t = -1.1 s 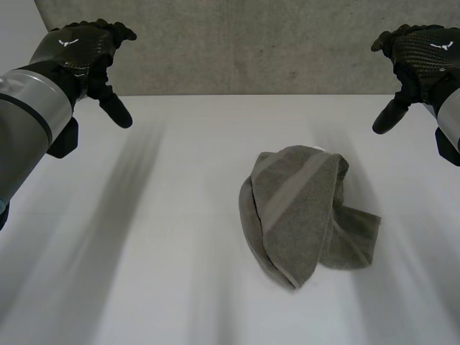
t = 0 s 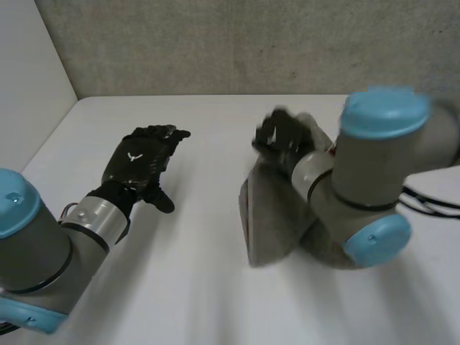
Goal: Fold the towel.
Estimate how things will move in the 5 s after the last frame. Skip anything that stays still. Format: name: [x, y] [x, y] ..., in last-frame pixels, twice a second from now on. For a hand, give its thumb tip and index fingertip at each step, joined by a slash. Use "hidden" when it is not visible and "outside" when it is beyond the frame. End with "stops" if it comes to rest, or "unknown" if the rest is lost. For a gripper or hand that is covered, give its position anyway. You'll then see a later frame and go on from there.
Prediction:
gray towel: [298, 203] [305, 189] [313, 175] [241, 161] [214, 165] [216, 180] [219, 196] [219, 199] [218, 197] [213, 187] [220, 187]
left robot hand: [170, 209]/[189, 134] [202, 199]/[215, 147] [234, 190]/[241, 160] [192, 172]/[200, 144] [173, 180]/[182, 153] [171, 206]/[181, 178] [169, 231]/[179, 203] [169, 236]/[179, 208] [169, 236]/[179, 208] [169, 231]/[179, 201] [154, 221]/[168, 181]
right robot hand: [264, 157]/[254, 143] [306, 124]/[290, 98] [348, 91]/[325, 53] [335, 132]/[315, 97] [317, 173]/[300, 143] [297, 214]/[283, 191] [277, 255]/[266, 238] [271, 264]/[259, 245] [279, 254]/[266, 234] [337, 197]/[324, 169] [368, 188]/[357, 153]

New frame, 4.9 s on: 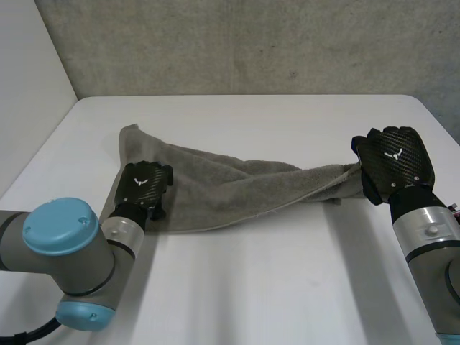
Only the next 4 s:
left robot hand: [161, 216]/[170, 182] [129, 240]/[156, 182] [110, 244]/[141, 194] [111, 233]/[138, 187] [112, 237]/[139, 190] [115, 230]/[138, 187] [122, 217]/[136, 193] [124, 222]/[137, 200] [122, 214]/[134, 195]
right robot hand: [367, 187]/[356, 152] [370, 191]/[360, 158] [374, 193]/[364, 160] [372, 193]/[362, 161] stops

